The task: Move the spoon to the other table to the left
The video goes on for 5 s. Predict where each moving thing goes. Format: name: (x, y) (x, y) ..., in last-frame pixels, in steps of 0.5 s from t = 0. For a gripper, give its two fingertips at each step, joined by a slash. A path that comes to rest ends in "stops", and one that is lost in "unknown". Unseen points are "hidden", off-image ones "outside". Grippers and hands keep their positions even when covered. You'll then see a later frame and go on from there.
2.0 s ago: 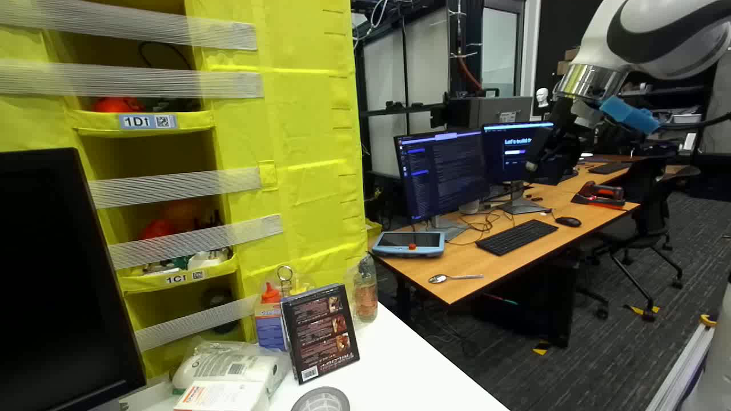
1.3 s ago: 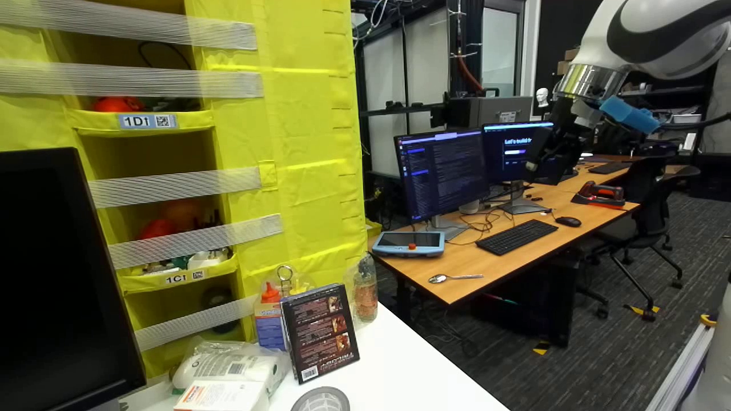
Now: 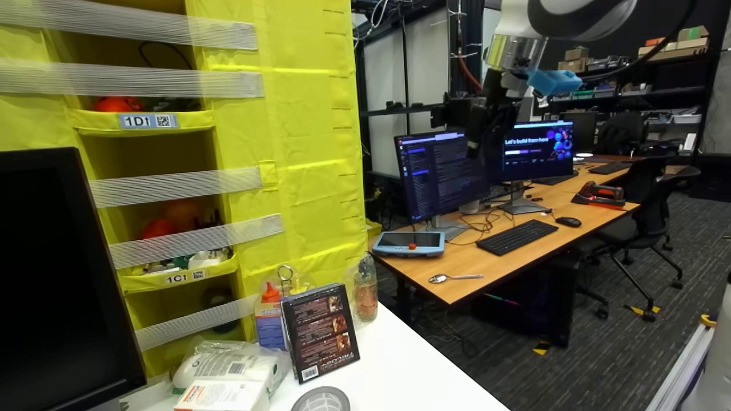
gripper: (492, 154)/(471, 162) (466, 147)/(445, 155) (466, 146)/(445, 154) (474, 146)/(453, 153) (476, 172)/(455, 178) (463, 193)/(442, 200) (463, 194)/(442, 201) (463, 194)/(442, 201) (464, 204)/(444, 212) (459, 229)/(439, 237) (455, 239)/(436, 247)

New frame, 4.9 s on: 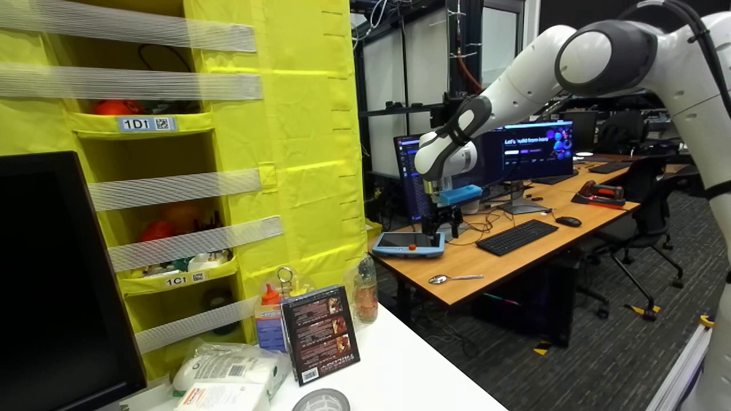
gripper: (455, 238)/(435, 246) (465, 237)/(449, 249) (460, 235)/(447, 248) (455, 246)/(443, 259) (455, 246)/(442, 259) (454, 258)/(441, 270) (454, 258)/(440, 269) (451, 268)/(438, 278) (454, 275)/(441, 285) (450, 276)/(443, 282) (446, 277)/(445, 278)

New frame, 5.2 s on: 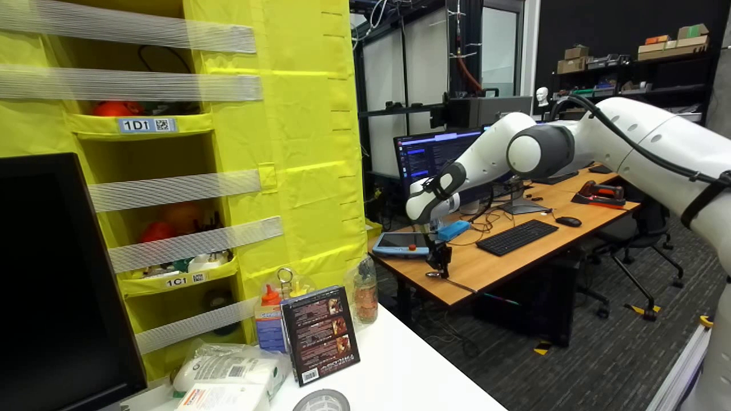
metal spoon: (449, 281) (449, 281) (449, 276) (453, 268) (458, 271) (460, 286) (451, 319) (449, 323) (447, 310) (442, 311) (437, 337)
gripper: (446, 277)/(445, 278) (446, 276)/(445, 277) (446, 272)/(445, 273) (449, 263)/(448, 263) (458, 261)/(457, 262) (456, 279)/(454, 281) (445, 312)/(444, 314) (443, 316)/(442, 318) (446, 297)/(444, 298) (436, 301)/(434, 303) (434, 321)/(433, 324)

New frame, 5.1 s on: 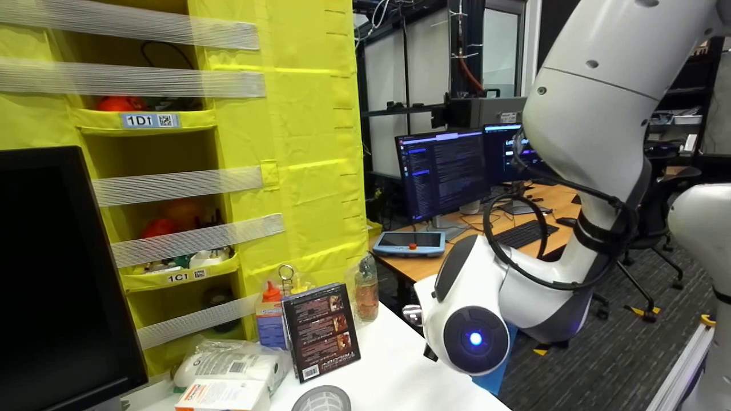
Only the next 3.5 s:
metal spoon: (436, 340) (428, 351) (414, 361) (404, 367) (403, 365) (402, 362) stops
gripper: (436, 323)/(434, 326) (431, 331)/(430, 334) (406, 339)/(406, 343) (401, 351)/(402, 354) (395, 349)/(397, 357) (403, 331)/(406, 360) (417, 311)/(408, 346) (428, 298)/(408, 323)

